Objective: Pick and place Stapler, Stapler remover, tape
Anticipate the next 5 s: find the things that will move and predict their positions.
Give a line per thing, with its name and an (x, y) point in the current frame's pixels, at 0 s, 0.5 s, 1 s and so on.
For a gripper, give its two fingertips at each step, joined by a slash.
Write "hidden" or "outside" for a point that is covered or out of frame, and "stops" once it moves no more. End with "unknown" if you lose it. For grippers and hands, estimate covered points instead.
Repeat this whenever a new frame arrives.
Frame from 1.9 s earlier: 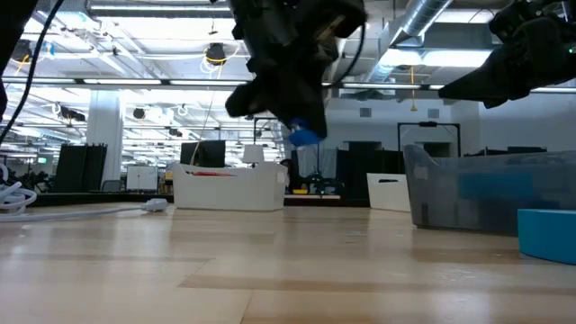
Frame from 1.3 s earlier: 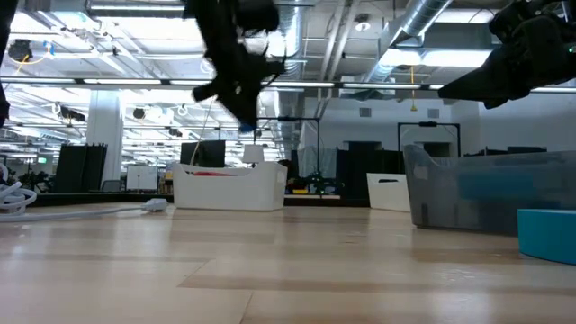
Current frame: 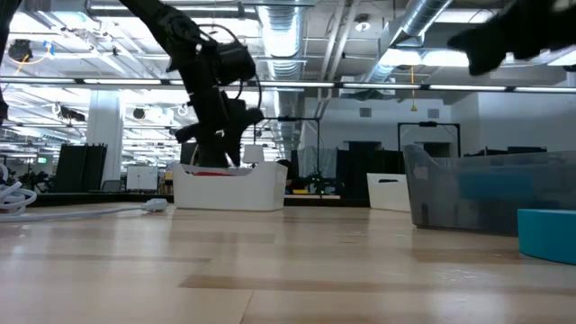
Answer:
teal tape roll: (558, 236) (558, 236) (558, 236) (558, 236) (563, 222) (533, 120) (542, 105) (561, 169) (562, 185) stops
robot's left gripper: (227, 169)/(237, 168) (261, 103)/(261, 103) (259, 72)/(259, 72) (244, 103)/(244, 103) (242, 106)/(242, 106) (243, 105)/(243, 105) (243, 105)/(243, 105) (243, 105)/(243, 105) (241, 100)/(241, 100) outside outside
robot's right gripper: (448, 48)/(448, 48) (465, 44)/(465, 44) (559, 40)/(559, 40) outside outside outside/(567, 139) (558, 103)/(553, 104) outside outside/(554, 93) (450, 36)/(450, 36) outside

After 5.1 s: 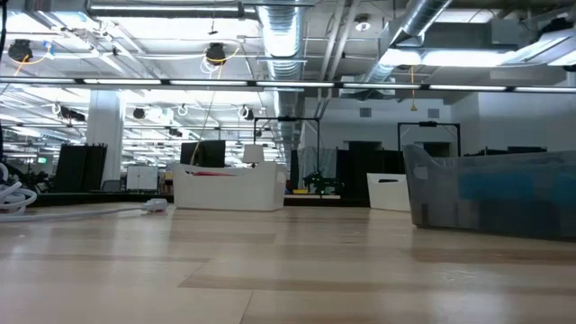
robot's left gripper: outside outside outside outside outside outside outside outside (124, 13)/(124, 13) outside outside
robot's right gripper: outside outside outside outside outside (471, 30)/(471, 30) (460, 61)/(460, 61) (466, 70)/(466, 70) (465, 71)/(465, 71) (464, 72)/(464, 72) (456, 78)/(456, 78)

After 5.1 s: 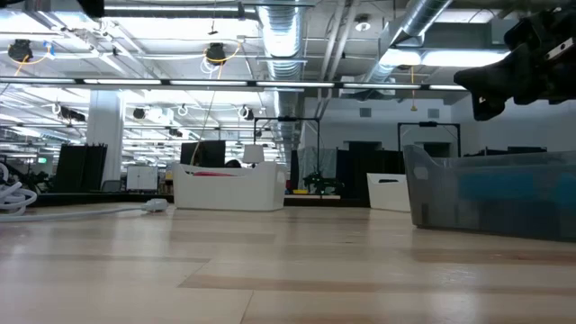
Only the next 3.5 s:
robot's left gripper: outside outside outside (118, 16)/(117, 15) (98, 40)/(98, 40) stops

